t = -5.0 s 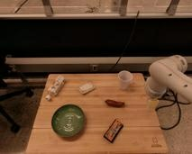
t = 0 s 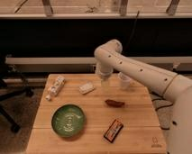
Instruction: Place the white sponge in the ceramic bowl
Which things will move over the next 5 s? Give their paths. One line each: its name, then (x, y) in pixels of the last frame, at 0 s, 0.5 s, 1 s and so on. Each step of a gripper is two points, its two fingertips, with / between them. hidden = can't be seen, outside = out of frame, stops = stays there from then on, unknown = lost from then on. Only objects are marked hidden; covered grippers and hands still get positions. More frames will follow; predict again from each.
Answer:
robot's right gripper: (104, 92)/(96, 76) (101, 93)/(93, 77) (98, 93)/(90, 77) (96, 93)/(89, 77) (94, 92)/(88, 77) (92, 93)/(86, 78) (90, 94)/(83, 79) (89, 94)/(82, 80) (89, 95)/(82, 81) stops

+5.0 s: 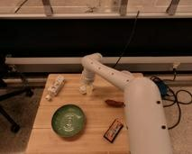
white sponge: (87, 88) (86, 88) (85, 87) (84, 87) (84, 87) (83, 86) (82, 86) (81, 86) (80, 85) (79, 85) (78, 85)
robot's right gripper: (88, 96)/(82, 83) (88, 96)/(81, 83) (89, 96)/(82, 84) (89, 95)/(83, 86) (86, 90)/(85, 88) (86, 86)/(86, 85) (86, 85)/(86, 84) (85, 84)/(85, 83) (83, 84)/(83, 84) (81, 85)/(80, 85) (78, 87)/(78, 86)

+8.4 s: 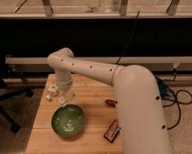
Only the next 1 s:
white sponge: (66, 99) (66, 99) (65, 107)
robot's right gripper: (67, 100)/(66, 99) (67, 101)/(66, 100) (66, 108)/(64, 106)

